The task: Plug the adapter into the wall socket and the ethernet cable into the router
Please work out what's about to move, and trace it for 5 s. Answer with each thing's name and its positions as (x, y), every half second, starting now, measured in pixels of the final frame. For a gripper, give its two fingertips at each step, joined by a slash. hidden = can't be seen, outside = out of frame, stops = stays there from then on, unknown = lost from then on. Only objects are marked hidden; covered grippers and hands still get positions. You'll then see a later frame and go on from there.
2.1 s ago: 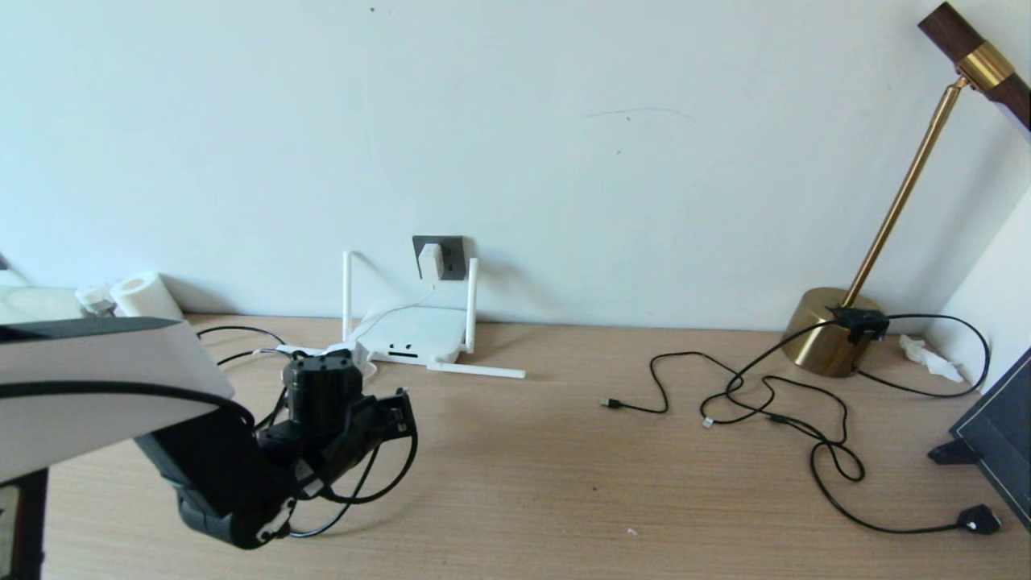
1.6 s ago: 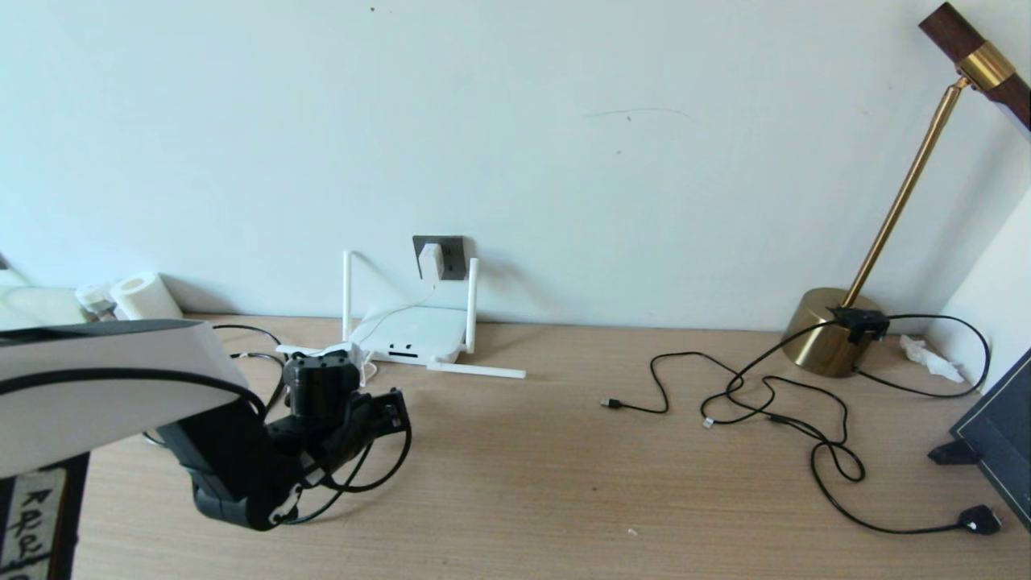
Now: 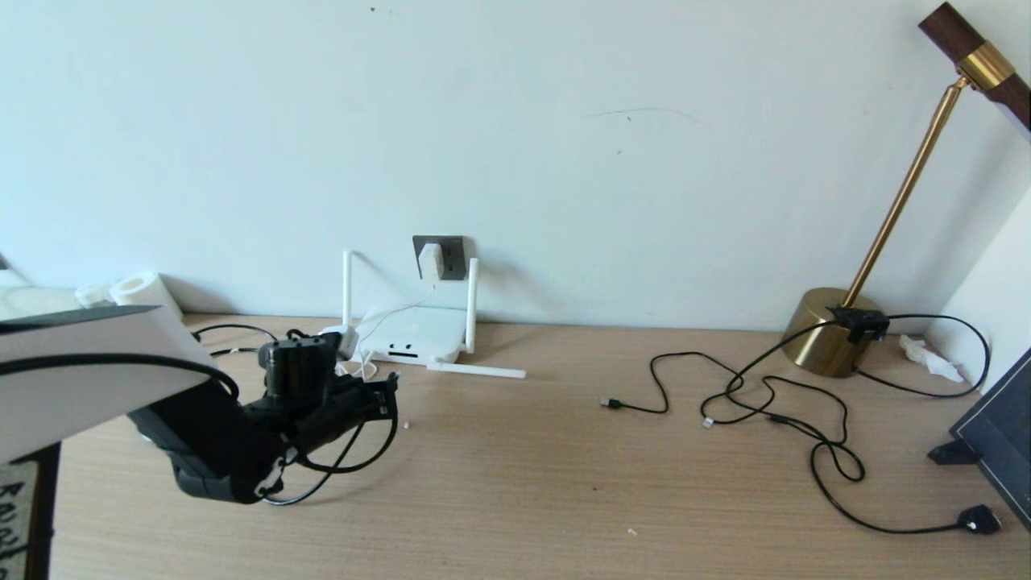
robot's left gripper: (387, 384)/(391, 384) (385, 384)/(389, 384) (390, 376)/(394, 376) (393, 372)/(397, 372) (393, 373)/(396, 373) (394, 370)/(398, 370) (397, 368)/(401, 368) stops

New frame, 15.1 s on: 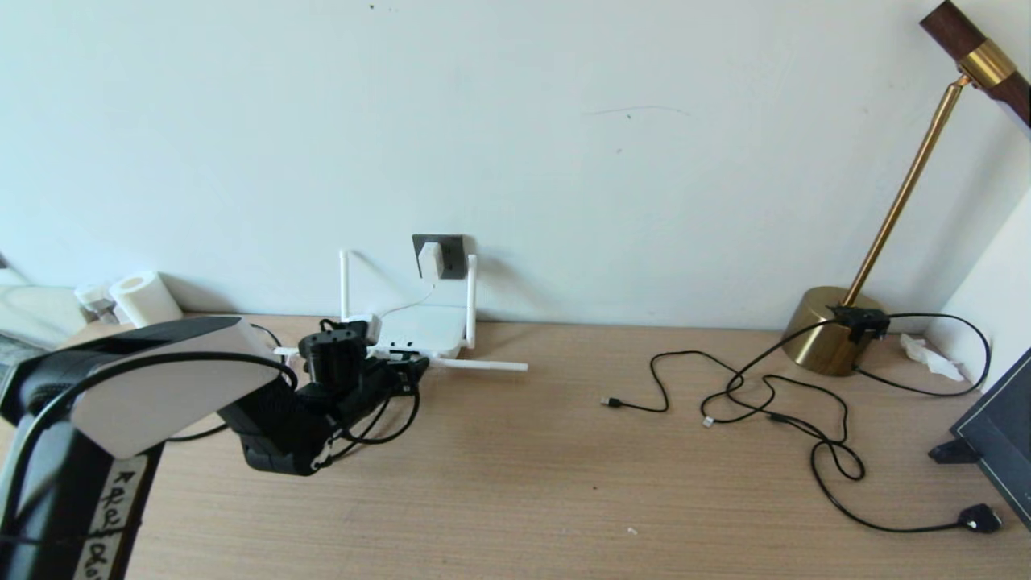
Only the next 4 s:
robot's left gripper: (390, 359)/(427, 360) (386, 361)/(432, 362) (381, 361)/(430, 362) (382, 309)/(386, 309) (218, 297)/(222, 297) outside outside outside outside

